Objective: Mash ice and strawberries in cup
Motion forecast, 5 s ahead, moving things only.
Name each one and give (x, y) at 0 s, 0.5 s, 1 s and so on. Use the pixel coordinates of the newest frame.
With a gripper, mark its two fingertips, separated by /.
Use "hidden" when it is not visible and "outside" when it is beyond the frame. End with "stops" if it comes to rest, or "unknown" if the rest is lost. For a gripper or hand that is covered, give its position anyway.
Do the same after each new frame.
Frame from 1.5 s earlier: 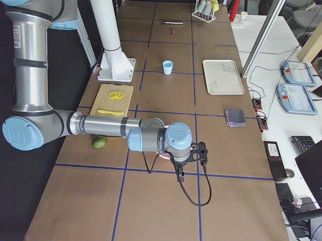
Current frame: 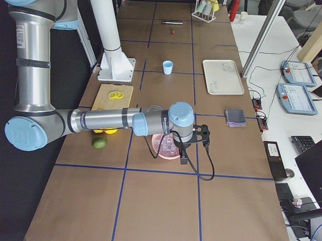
clear ice cube: (176, 151) (176, 151) (176, 151) (176, 151) (176, 151) (176, 151) (176, 151) (176, 151) (176, 151) (176, 148) (185, 135)
robot's right gripper: (183, 144)/(184, 162) (183, 130)/(183, 145) (179, 132)/(179, 142) (176, 136)/(176, 145) (176, 137)/(176, 146) (176, 139)/(176, 148) (175, 141)/(175, 150) (174, 141)/(174, 150) (173, 143)/(173, 152) (174, 144)/(173, 150) (178, 141)/(178, 144)

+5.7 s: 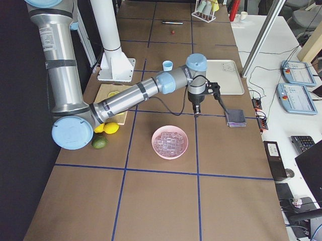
clear ice cube: (197, 116) (188, 95) (179, 74) (173, 63) (169, 62) hidden hidden hidden hidden hidden hidden
robot's right gripper: (197, 110)/(198, 113) (195, 81)/(195, 83) (181, 67)/(181, 69) (171, 60)/(171, 62) (169, 60)/(169, 61) (168, 61)/(168, 63) (168, 59)/(168, 64) (168, 57)/(168, 64) (173, 55)/(173, 63) (183, 64)/(182, 73) (183, 81)/(183, 91)

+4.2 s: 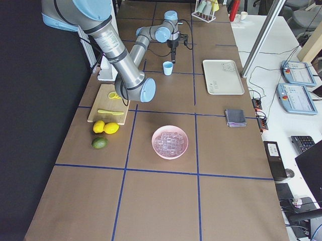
robot's right gripper: (177, 58)/(177, 65) (184, 69)/(183, 79) (182, 88)/(183, 99) (176, 110)/(177, 124) (174, 125)/(174, 138) (173, 133)/(172, 143) (168, 136)/(168, 145) (166, 141)/(166, 148) (165, 142)/(165, 149) stops

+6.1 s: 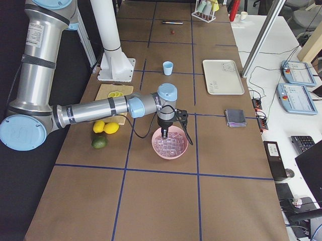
clear ice cube: (165, 139) (179, 104) (181, 78) (174, 66) (169, 64) (167, 63) (167, 63) hidden hidden hidden hidden
robot's right gripper: (165, 134)/(165, 137) (180, 105)/(181, 108) (181, 75)/(181, 78) (173, 61)/(173, 63) (168, 61)/(167, 63) (167, 61)/(166, 63) (167, 61)/(167, 63) (168, 59)/(167, 64) (169, 57)/(168, 63) (176, 55)/(174, 63) (178, 64)/(177, 74)

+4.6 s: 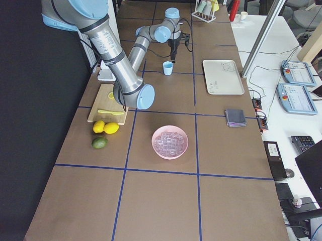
clear ice cube: (168, 147) (168, 147) (168, 147) (168, 147) (168, 147) (168, 147) (168, 147) (167, 146) (169, 139) (173, 126) (177, 113)
robot's right gripper: (177, 56)/(175, 65) (178, 67)/(177, 77) (176, 87)/(176, 99) (173, 110)/(173, 124) (173, 123)/(173, 137) (172, 131)/(171, 144) (170, 135)/(170, 146) (168, 135)/(168, 146) (168, 138)/(167, 144) (168, 136)/(168, 139) (171, 119)/(171, 123)

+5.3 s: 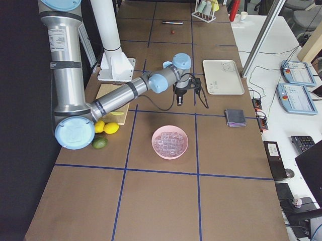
clear ice cube: (180, 105) (173, 82) (168, 66) (168, 65) (168, 63) (168, 62) hidden hidden hidden hidden hidden
robot's left gripper: outside outside outside outside outside outside outside outside outside outside (181, 7)/(180, 10)
robot's right gripper: (179, 102)/(179, 105) (174, 74)/(174, 76) (167, 64)/(167, 66) (165, 62)/(165, 64) (167, 61)/(167, 62) (167, 61)/(167, 63) (167, 61)/(167, 63) (167, 60)/(167, 65) (168, 57)/(168, 64) (176, 55)/(176, 62) (188, 66)/(191, 74)

